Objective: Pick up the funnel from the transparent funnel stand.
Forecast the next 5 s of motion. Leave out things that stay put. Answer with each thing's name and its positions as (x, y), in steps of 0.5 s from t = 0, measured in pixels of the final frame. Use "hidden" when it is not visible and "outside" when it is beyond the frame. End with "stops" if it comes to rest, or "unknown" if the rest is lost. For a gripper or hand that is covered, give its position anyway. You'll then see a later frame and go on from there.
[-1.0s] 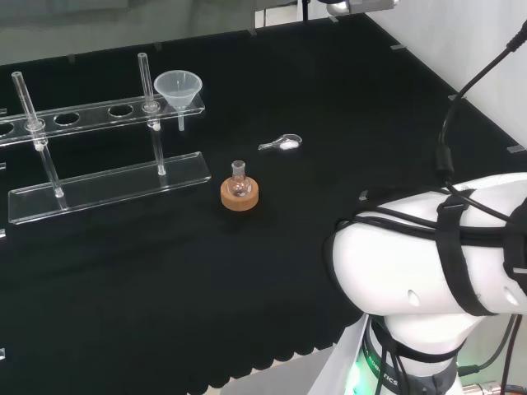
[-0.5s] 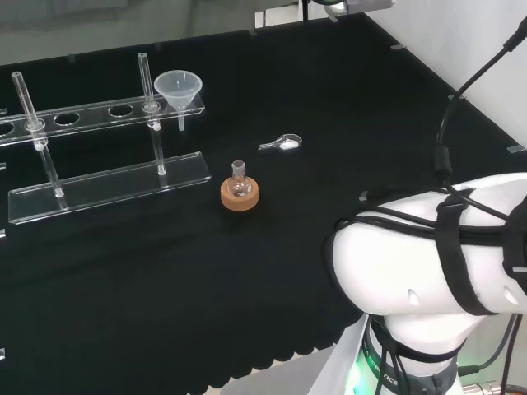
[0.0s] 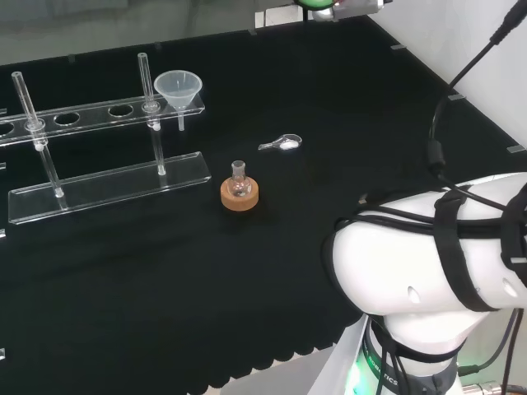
robot's hand: outside outside outside (207, 10) (186, 31) (175, 52) (167, 61) (162, 70) (155, 78) (157, 80) (158, 83)

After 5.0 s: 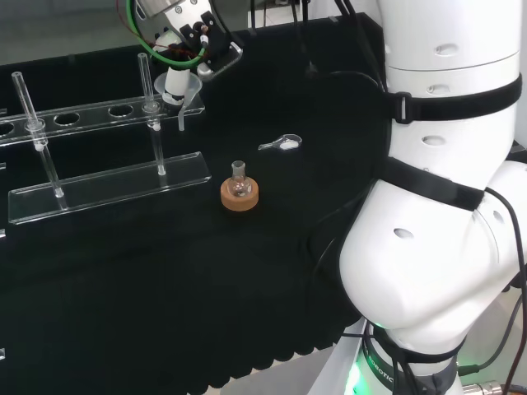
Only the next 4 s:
translucent plastic funnel: (179, 92) (179, 92) (179, 92) (179, 92) (179, 92) (179, 89) (180, 76) (181, 62) (181, 53)
robot's hand: (158, 83) (162, 84) (164, 82) (161, 84) (164, 87) (168, 89) (178, 89) (179, 66) (182, 46)

